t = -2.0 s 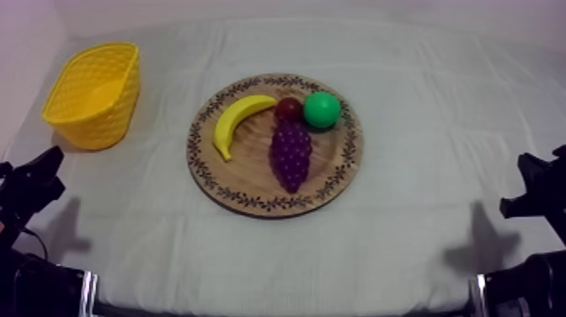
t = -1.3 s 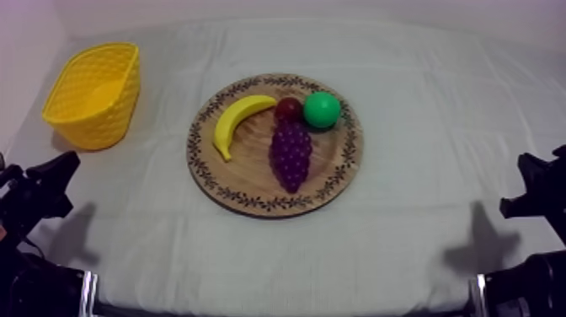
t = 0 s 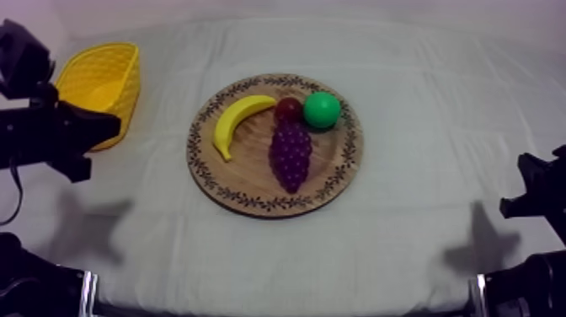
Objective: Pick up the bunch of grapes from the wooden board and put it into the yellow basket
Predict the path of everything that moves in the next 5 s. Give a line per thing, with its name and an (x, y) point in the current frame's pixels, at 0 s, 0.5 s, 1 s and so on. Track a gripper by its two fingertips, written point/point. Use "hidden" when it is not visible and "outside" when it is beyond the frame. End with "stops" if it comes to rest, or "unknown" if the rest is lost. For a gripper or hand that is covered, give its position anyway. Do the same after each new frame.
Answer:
purple bunch of grapes: (291, 155) (291, 155) (291, 155) (291, 155) (291, 155) (291, 155) (291, 155) (291, 155) (291, 155) (290, 152) (285, 134)
robot's left gripper: (115, 134)/(115, 134) (166, 111)/(166, 111) (256, 127)/(256, 127) (295, 128)/(295, 128) (291, 122)/(298, 123) (268, 128)/(317, 142) (258, 132)/(321, 151) (258, 137)/(315, 153) (261, 138)/(312, 151) (267, 139)/(306, 150) (264, 117)/(306, 129)

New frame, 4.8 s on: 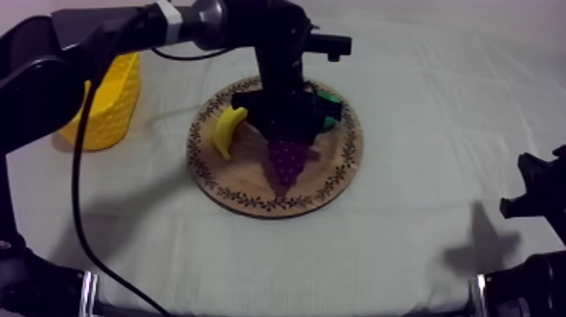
purple bunch of grapes: (287, 148) (282, 114) (225, 87) (167, 60) (108, 42) (76, 43) (81, 58) (86, 76) (102, 94) (105, 97) (105, 97)
robot's left gripper: (264, 132)/(304, 144) (258, 93)/(303, 104) (233, 75)/(278, 84) (161, 51)/(201, 52) (92, 37)/(129, 31) (58, 40)/(92, 32) (68, 54)/(101, 48) (74, 76)/(106, 70) (74, 84)/(112, 76) (68, 82)/(111, 73) (67, 66)/(95, 60)

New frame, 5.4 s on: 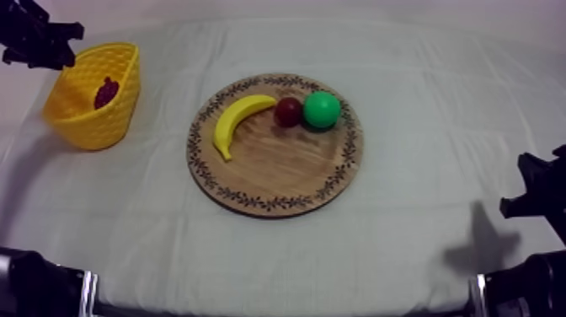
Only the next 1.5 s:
robot's left gripper: (60, 69)/(71, 67) (60, 96)/(60, 96) (68, 152)/(68, 152) (68, 166)/(68, 166)

